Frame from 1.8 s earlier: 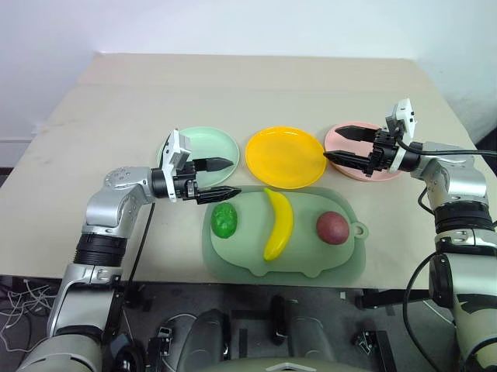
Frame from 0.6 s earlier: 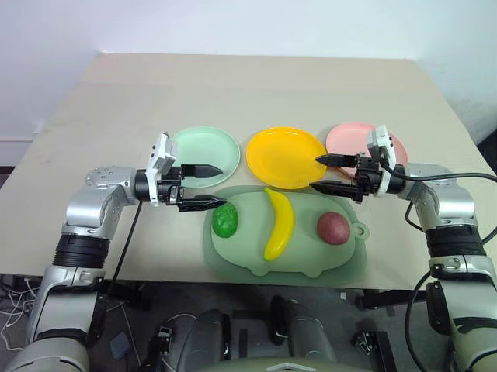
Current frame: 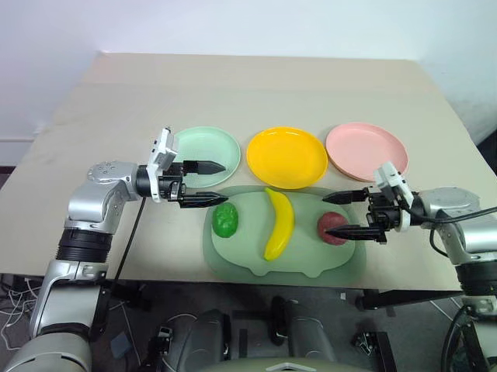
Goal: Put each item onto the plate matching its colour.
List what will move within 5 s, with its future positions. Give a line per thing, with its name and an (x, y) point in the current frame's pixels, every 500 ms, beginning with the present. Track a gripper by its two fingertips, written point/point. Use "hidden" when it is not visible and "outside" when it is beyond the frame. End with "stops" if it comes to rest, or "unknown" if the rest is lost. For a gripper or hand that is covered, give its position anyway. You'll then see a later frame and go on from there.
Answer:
dark red round fruit: (333, 228) (334, 231) (354, 180) (364, 151) (364, 153) (369, 155) stops
yellow banana: (280, 224) (280, 224) (280, 224) (280, 224) (280, 224) (280, 224) (280, 224) (280, 224) (280, 224) (280, 224) (288, 231)
right gripper: (322, 199)/(325, 231) (316, 217)/(319, 244) (345, 169)/(335, 183) (360, 138)/(342, 145) (357, 121)/(335, 123) (347, 127)/(320, 127) (324, 168)/(297, 170) (307, 197)/(280, 202) (298, 205)/(272, 212) (290, 207)/(267, 217) (284, 215)/(272, 222)

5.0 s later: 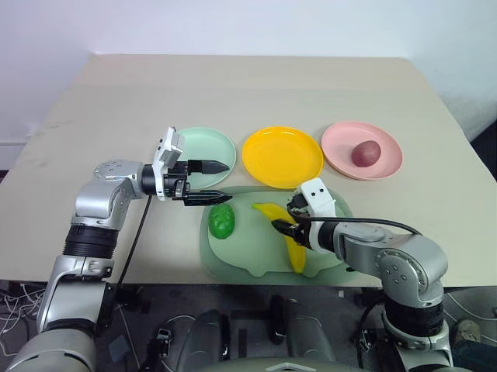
yellow banana: (288, 231) (288, 219) (289, 182) (291, 157) stops
left gripper: (231, 168)/(233, 197) (231, 168)/(233, 197) (229, 169)/(233, 197) (228, 170)/(232, 198) (222, 176)/(224, 205) (218, 180)/(219, 209) (214, 178)/(218, 205) (211, 175)/(220, 199) (204, 174)/(228, 192) (198, 184)/(227, 192) (202, 193)/(229, 198)
right gripper: (284, 215)/(272, 222) (280, 198)/(267, 209) (289, 169)/(275, 173) (298, 149)/(284, 148) (304, 141)/(284, 139) (317, 132)/(296, 135) (326, 167)/(321, 187) (326, 184)/(329, 215) (321, 177)/(322, 206) (311, 174)/(312, 202) (307, 173)/(307, 201)

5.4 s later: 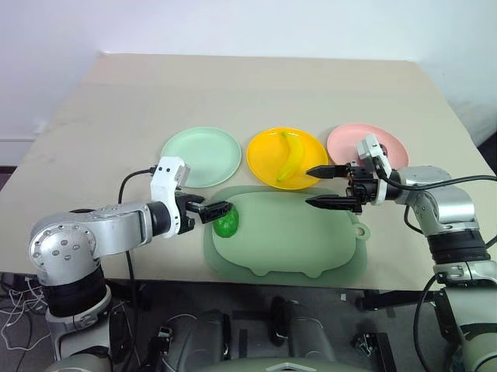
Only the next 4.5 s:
green avocado: (224, 220) (224, 220) (224, 220) (224, 219) (225, 195) (208, 152) (175, 125) (186, 135) (209, 147) (222, 157)
left gripper: (206, 199)/(233, 205) (207, 215)/(230, 218) (211, 219)/(233, 221) (217, 218)/(234, 221) (216, 195)/(232, 200) (195, 154)/(217, 160) (165, 132)/(185, 131) (174, 137)/(194, 133) (185, 132)/(214, 134) (207, 148)/(232, 163)
right gripper: (305, 172)/(304, 201) (303, 173)/(302, 202) (302, 173)/(301, 202) (302, 173)/(300, 202) (302, 172)/(300, 201) (302, 170)/(299, 199) (301, 167)/(297, 197) (300, 166)/(296, 195) (299, 165)/(295, 194) (296, 162)/(292, 191)

